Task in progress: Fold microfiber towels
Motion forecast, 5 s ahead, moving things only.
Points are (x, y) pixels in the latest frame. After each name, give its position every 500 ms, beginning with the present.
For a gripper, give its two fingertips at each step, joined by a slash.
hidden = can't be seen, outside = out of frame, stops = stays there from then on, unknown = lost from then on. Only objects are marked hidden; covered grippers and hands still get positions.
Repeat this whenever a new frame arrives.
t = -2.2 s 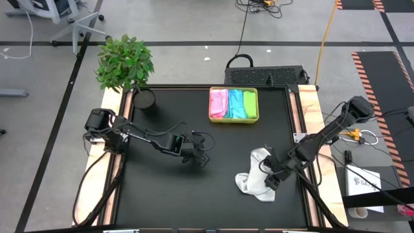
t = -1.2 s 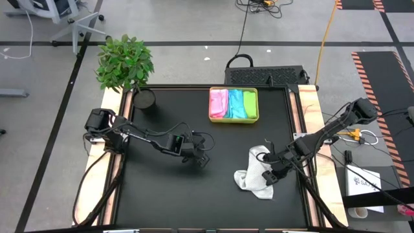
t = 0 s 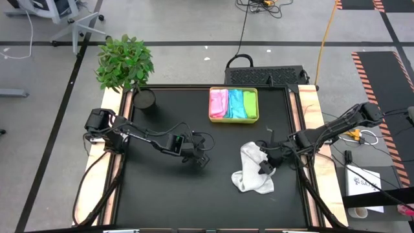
white microfiber towel: (254, 170) (254, 170) (241, 164) (239, 159) (240, 160) (240, 161) (240, 161) (240, 161) (240, 161) (238, 159) (232, 154)
left gripper: (200, 168)/(201, 160) (200, 168)/(201, 160) (201, 167)/(202, 159) (206, 167)/(208, 159) (216, 165)/(219, 156) (221, 171)/(223, 163) (220, 169)/(222, 161) (221, 167)/(223, 161) (223, 165)/(224, 161) (220, 157)/(221, 154) (208, 134)/(208, 131)
right gripper: (261, 170)/(258, 164) (256, 170)/(254, 166) (250, 158)/(249, 156) (246, 151)/(245, 149) (246, 151)/(245, 150) (247, 154)/(246, 152) stops

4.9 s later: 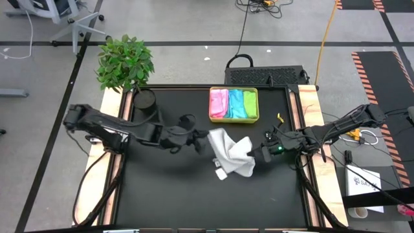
white microfiber towel: (232, 154) (232, 154) (229, 146) (218, 140) (221, 141) (219, 137) (216, 130) (215, 125) (220, 146) (231, 178) (236, 180)
left gripper: (209, 134)/(209, 131) (205, 133)/(205, 131) (199, 124)/(199, 122) (177, 116)/(177, 114) (177, 117)/(177, 116) (184, 118)/(184, 116) (178, 109)/(177, 107) (174, 104)/(173, 102) (187, 122)/(187, 120) (203, 145)/(203, 143) (204, 147)/(205, 144)
right gripper: (247, 155)/(246, 153) (248, 155)/(247, 153) (248, 150)/(247, 148) (245, 142)/(244, 140) (243, 143)/(242, 141) (238, 134)/(237, 132) (236, 129)/(235, 127) (235, 128)/(235, 126) (239, 149)/(238, 147) (245, 174)/(243, 172) (246, 166)/(245, 164)

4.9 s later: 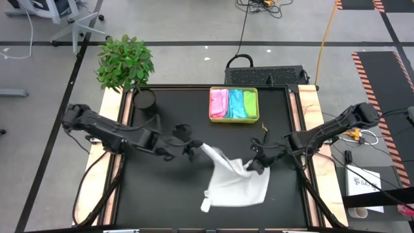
left gripper: (203, 145)/(203, 143) (210, 153)/(210, 151) (212, 157)/(213, 154) (212, 157)/(213, 154) (212, 157)/(213, 154) (212, 157)/(213, 154) (212, 157)/(213, 154) (212, 156)/(213, 154) (212, 156)/(213, 153) (209, 150)/(210, 147) (206, 141)/(206, 139)
right gripper: (247, 170)/(246, 168) (245, 161)/(244, 159) (247, 159)/(245, 157) (248, 162)/(245, 160) (248, 169)/(245, 166) (248, 175)/(244, 172) (239, 175)/(235, 172) (236, 173)/(233, 171) (234, 171)/(232, 169) (233, 167)/(232, 165) (233, 163)/(232, 161)

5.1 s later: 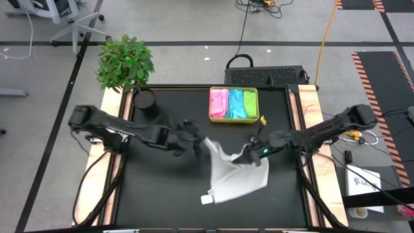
white microfiber towel: (235, 175) (221, 133) (218, 115) (213, 112) (205, 106) (205, 115) (209, 136) (213, 155) (214, 161) stops
left gripper: (205, 140)/(206, 138) (182, 110)/(182, 108) (172, 98)/(171, 96) (165, 90)/(165, 88) (159, 80)/(158, 78) (163, 94)/(163, 93) (173, 131)/(173, 129) (182, 171)/(183, 169) (185, 176)/(185, 174) (184, 161)/(185, 159) (184, 147)/(184, 145)
right gripper: (233, 162)/(232, 161) (245, 124)/(244, 122) (249, 108)/(248, 106) (246, 103)/(246, 101) (237, 94)/(237, 92) (232, 111)/(231, 109) (236, 150)/(235, 148) (246, 178)/(245, 176) (249, 181)/(248, 179) (247, 176)/(247, 174) (246, 170)/(245, 168)

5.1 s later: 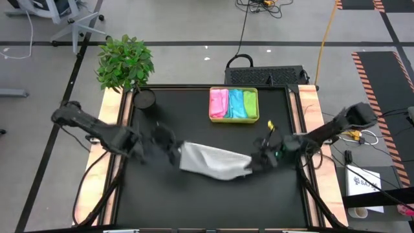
white microfiber towel: (215, 161) (214, 122) (214, 115) (215, 137) (216, 150) (217, 152) (218, 154) (218, 151) (219, 149) stops
left gripper: (184, 144)/(184, 142) (168, 103)/(168, 101) (164, 100)/(164, 98) (174, 129)/(174, 127) (182, 146)/(182, 144) (186, 150)/(187, 148) (190, 154)/(191, 152) (194, 142)/(195, 140) (195, 135)/(195, 133) (193, 132)/(194, 130) (193, 132)/(193, 129)
right gripper: (246, 169)/(245, 167) (254, 119)/(253, 117) (252, 113)/(252, 111) (248, 146)/(247, 144) (247, 163)/(246, 161) (246, 164)/(245, 162) (246, 166)/(245, 164) (244, 150)/(243, 148) (247, 142)/(246, 140) (250, 137)/(249, 135) (250, 137)/(250, 135)

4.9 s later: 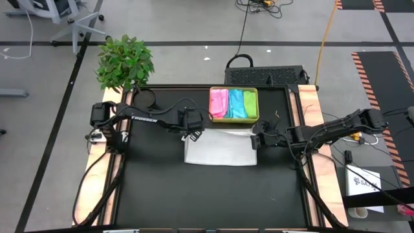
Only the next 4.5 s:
left gripper: (193, 131)/(193, 129) (191, 133)/(192, 126) (191, 146)/(193, 138) (188, 164)/(191, 157) (188, 164)/(191, 157) (187, 165)/(192, 160) (184, 169)/(191, 168) (182, 169)/(191, 171) (182, 163)/(191, 167) (184, 160)/(192, 165)
right gripper: (250, 137)/(250, 135) (250, 137)/(251, 131) (243, 148)/(244, 144) (244, 158)/(245, 154) (237, 159)/(237, 154) (240, 163)/(237, 158) (245, 167)/(240, 163) (245, 168)/(238, 166) (247, 165)/(239, 166) (249, 162)/(241, 164)

